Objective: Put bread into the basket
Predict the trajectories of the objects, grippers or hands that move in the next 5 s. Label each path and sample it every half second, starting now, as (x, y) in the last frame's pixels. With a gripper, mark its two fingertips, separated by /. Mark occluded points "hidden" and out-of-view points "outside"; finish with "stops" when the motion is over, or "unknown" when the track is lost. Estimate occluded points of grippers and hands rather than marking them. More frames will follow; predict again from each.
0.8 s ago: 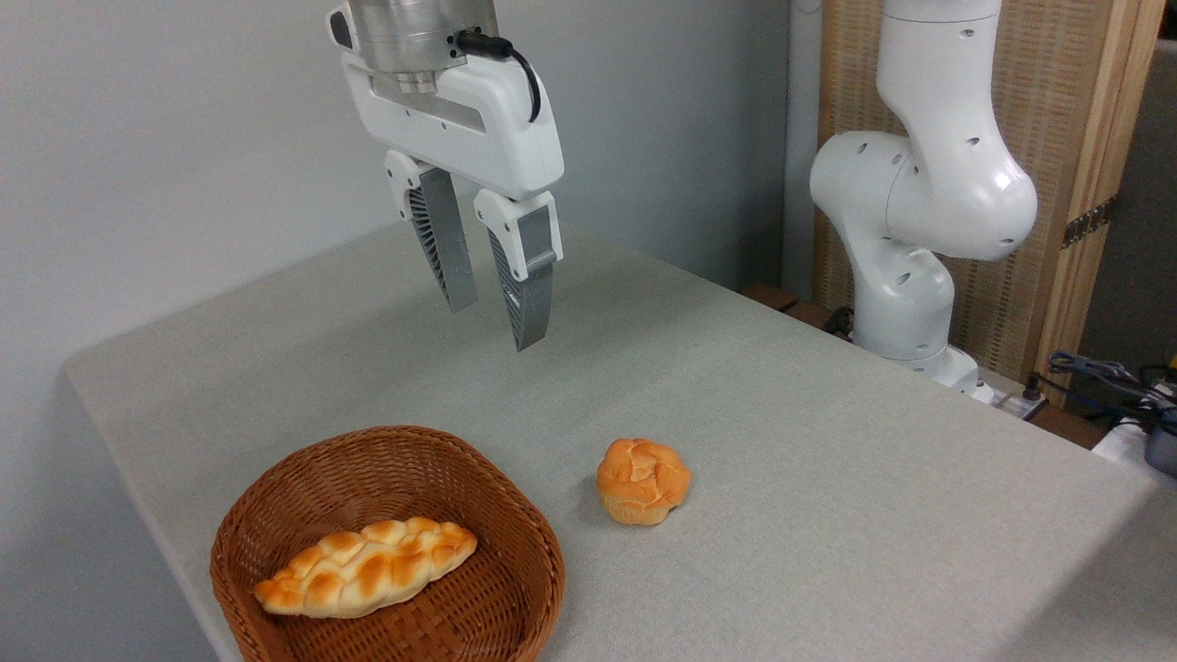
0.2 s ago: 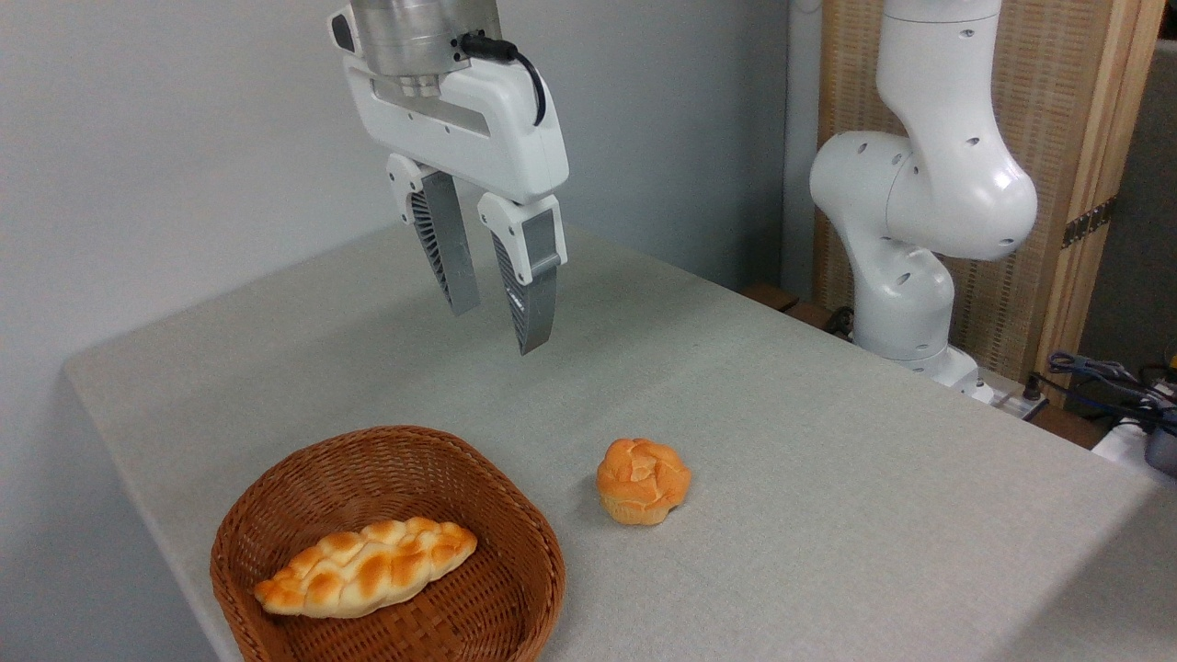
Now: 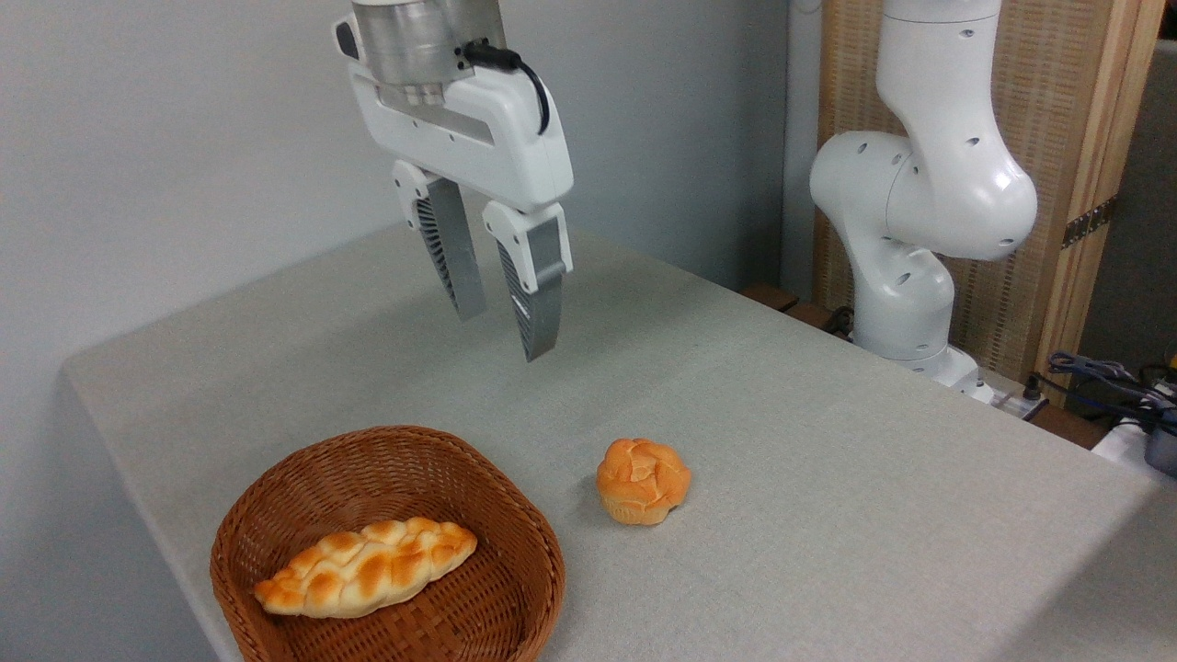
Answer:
round orange bread roll: (644, 482) (644, 482) (642, 478) (643, 478) (644, 478) (551, 493) (457, 508) (364, 522) (380, 581) (386, 605) (385, 604)
robot gripper: (473, 316)/(541, 355) (581, 386)/(633, 432) (631, 452)/(675, 493) (634, 458)/(671, 491) (638, 463)/(668, 489) (544, 466)/(573, 493) (449, 470)/(479, 498) (355, 473)/(384, 502) (367, 436)/(416, 484) (395, 397)/(455, 449) (435, 357)/(498, 404)

